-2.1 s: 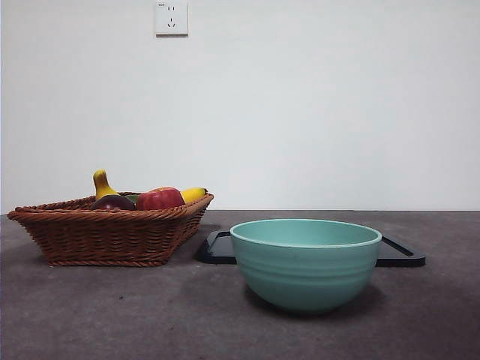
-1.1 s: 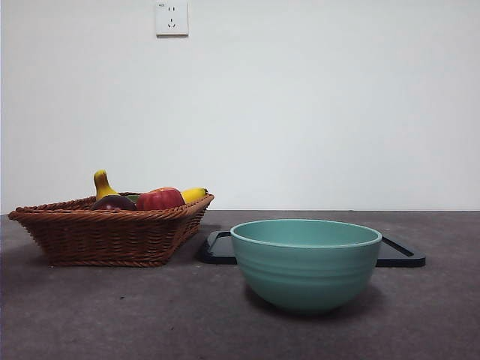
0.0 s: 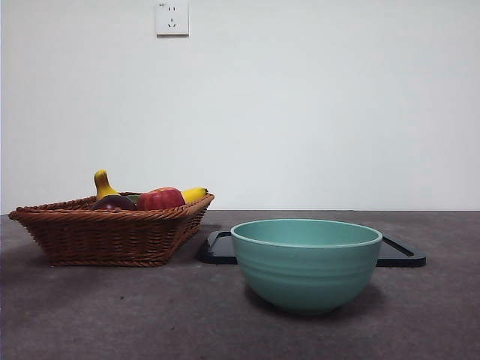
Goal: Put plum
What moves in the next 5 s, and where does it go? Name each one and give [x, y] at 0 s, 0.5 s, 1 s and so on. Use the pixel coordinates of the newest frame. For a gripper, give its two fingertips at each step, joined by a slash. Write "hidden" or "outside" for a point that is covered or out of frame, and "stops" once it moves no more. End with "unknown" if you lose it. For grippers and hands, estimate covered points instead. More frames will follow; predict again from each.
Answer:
dark red plum: [113, 218] [113, 218] [113, 218] [113, 218] [154, 188] [251, 119] [297, 238] [303, 252] stops
left gripper: outside [1, 58]/[45, 34] [61, 152]/[115, 137] [87, 213]/[132, 209] [137, 198]/[175, 193] [232, 128]/[284, 122] [282, 246]/[334, 243] [289, 261]/[337, 256] [274, 150]/[331, 137] [137, 76]/[181, 42] [86, 113]/[122, 51]

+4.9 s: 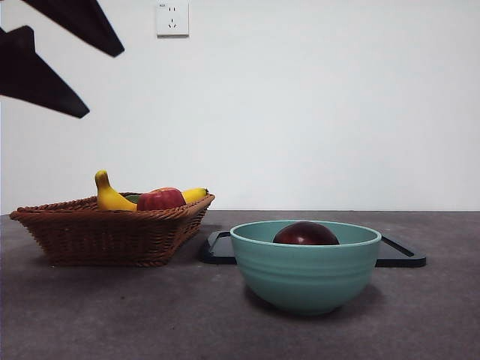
dark red plum: [305, 252] [305, 252] [305, 252] [306, 248] [295, 166] [295, 204] [294, 219] stops
teal bowl: [305, 267] [305, 267] [305, 267] [305, 262] [292, 173] [293, 210] [292, 227] stops
left gripper: [85, 115]/[121, 52] [89, 108]/[124, 43] [89, 108]/[124, 43] [89, 108]/[124, 43] [90, 106]/[125, 42] [90, 106]/[125, 42] [90, 106]/[125, 42] [90, 106]/[125, 42] [90, 106]/[125, 42] [90, 106]/[125, 42] [117, 75]/[152, 16]
right gripper: outside [397, 78]/[443, 124] [352, 199]/[386, 218] [339, 242]/[354, 246] [325, 164]/[332, 166] [324, 203]/[329, 204] [320, 214]/[330, 218] [355, 101]/[375, 109] [400, 38]/[423, 52] [435, 47]/[456, 69] [449, 51]/[469, 76]

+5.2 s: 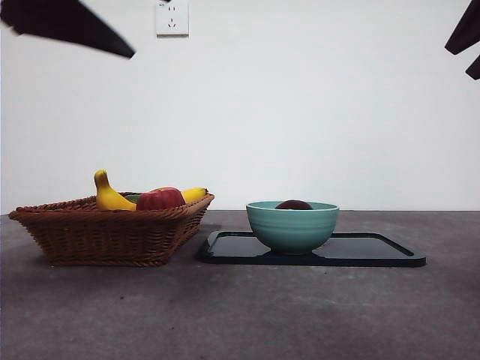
dark red plum: [294, 219] [294, 219] [294, 219] [294, 219] [294, 219] [288, 178] [203, 45] [123, 75] [107, 171] [110, 218] [112, 218]
left gripper: [133, 56]/[169, 0] [235, 100]/[275, 75] [265, 179]/[304, 174] [274, 208]/[313, 204] [283, 223]/[318, 218] [280, 182]/[310, 178] [189, 46]/[224, 45] [111, 74]/[148, 77] [102, 170]/[133, 172] [102, 219]/[134, 217] [84, 154]/[126, 137]

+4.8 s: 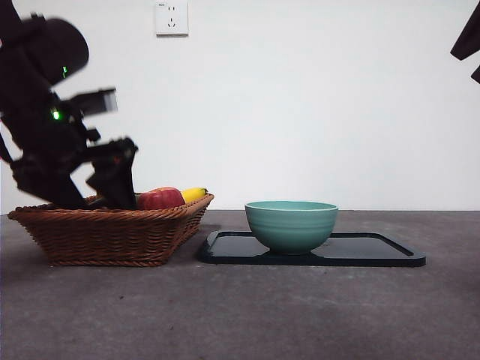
teal bowl: [292, 227] [292, 227] [292, 227] [292, 227] [292, 227] [292, 227] [295, 210] [311, 124] [307, 182] [309, 248] [310, 264]
left gripper: [95, 220]/[136, 215] [70, 77]/[113, 42] [53, 58]/[90, 0] stops
right gripper: [453, 56]/[474, 79] [448, 52]/[469, 76] [442, 53]/[463, 77] [415, 60]/[441, 84] [346, 120]/[375, 134] [324, 194]/[352, 203] [329, 200]/[334, 203] [348, 113]/[353, 116] [347, 155]/[352, 160] [349, 222]/[355, 227] [356, 192]/[371, 202]

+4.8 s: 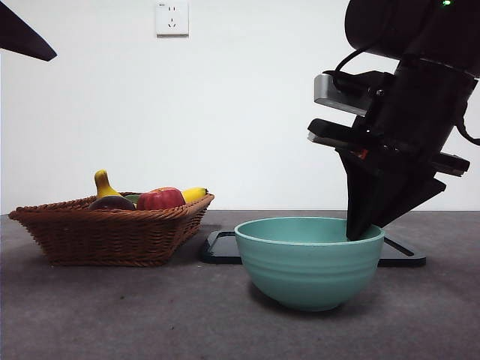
left gripper: [53, 58]/[90, 0] [53, 58]/[90, 0] [53, 58]/[90, 0] [53, 58]/[90, 0] [59, 42]/[93, 0] [67, 21]/[97, 0] outside outside outside outside outside
right gripper: [350, 239]/[357, 242] [363, 135]/[389, 152] [376, 35]/[419, 66] outside outside [475, 4]/[478, 30] stops

